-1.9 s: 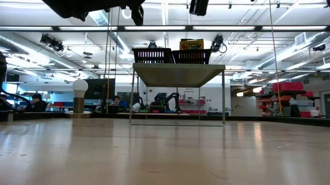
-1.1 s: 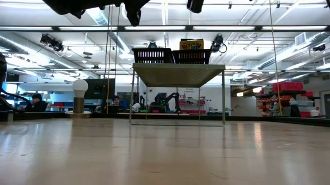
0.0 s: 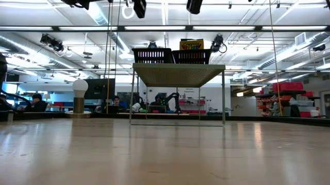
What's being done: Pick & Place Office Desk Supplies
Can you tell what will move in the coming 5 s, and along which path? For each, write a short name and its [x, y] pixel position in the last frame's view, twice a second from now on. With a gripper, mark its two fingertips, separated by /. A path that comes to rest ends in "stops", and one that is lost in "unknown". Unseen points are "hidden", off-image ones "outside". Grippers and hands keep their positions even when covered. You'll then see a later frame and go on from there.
yellow and green crayon box: hidden hidden hidden hidden hidden hidden hidden hidden hidden [301, 106] [262, 128]
light green tape dispenser: hidden [147, 5] [153, 42] hidden hidden hidden hidden hidden hidden hidden hidden
robot's left gripper: outside [149, 9]/[149, 8] [148, 40]/[148, 40] [147, 51]/[150, 45] [139, 21]/[140, 17] [126, 16]/[126, 16] [126, 17]/[126, 16] [126, 17]/[126, 16] [126, 18]/[126, 18] [126, 17]/[126, 16] [125, 11]/[124, 10]
robot's right gripper: outside outside [167, 11]/[168, 18] [180, 17]/[180, 18] [231, 30]/[231, 30] outside outside outside outside [272, 84]/[272, 84] [222, 100]/[229, 106]

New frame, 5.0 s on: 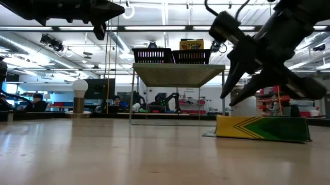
yellow and green crayon box: [262, 128] [262, 128] [262, 128] [262, 128] [262, 128] [262, 128] [262, 128] [262, 128] [271, 130] [277, 132] [280, 132]
robot's left gripper: [125, 11]/[124, 10] [123, 21]/[123, 20] [126, 15]/[126, 15] [125, 20]/[125, 19] stops
robot's right gripper: [222, 100]/[229, 106] [251, 74]/[250, 89] [288, 81]/[286, 82] [270, 68]/[270, 69] [271, 74]/[270, 74] [292, 87]/[277, 90] [284, 93]/[261, 97] [236, 107]/[218, 106] [250, 120]/[243, 120] [253, 100]/[243, 103] [258, 128]/[245, 131]

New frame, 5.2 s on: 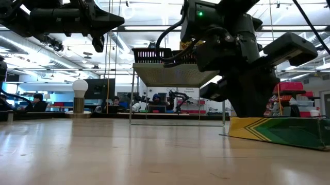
yellow and green crayon box: [282, 133] [271, 103] [235, 35] [192, 21] [191, 30] [191, 40] [191, 44] [191, 47] stops
robot's right gripper: [256, 130]/[248, 132] [243, 96]/[242, 97] [228, 33]/[228, 33] [199, 11]/[199, 11] [196, 19]/[196, 18] [193, 29]/[193, 29] [192, 33]/[191, 30] [191, 37]/[190, 34] [192, 22]/[191, 21] [182, 6]/[182, 6] outside/[211, 1]

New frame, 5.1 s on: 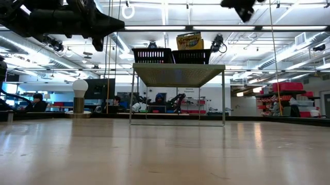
robot's left gripper: [125, 25]/[124, 24] [125, 30]/[125, 29] [124, 20]/[124, 19] [123, 18]/[123, 18] [124, 23]/[124, 22] [120, 28]/[120, 28] [102, 24]/[102, 24] [90, 24]/[90, 24] [90, 32]/[90, 32] [90, 31]/[90, 30] [93, 45]/[93, 45]
robot's right gripper: [220, 3]/[220, 5] [242, 9]/[241, 11] [261, 3]/[261, 3] [271, 15]/[271, 15] [264, 25]/[264, 26] [261, 25]/[261, 26] [260, 30]/[260, 30] [261, 25]/[261, 25] [259, 42]/[259, 42] [252, 56]/[252, 56] [251, 60]/[251, 60]

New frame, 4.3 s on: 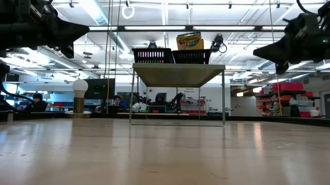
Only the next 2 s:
robot's left gripper: [89, 30]/[89, 30] [92, 37]/[92, 37] [93, 45]/[93, 45] stops
robot's right gripper: [254, 53]/[254, 53] [251, 59]/[251, 59] stops

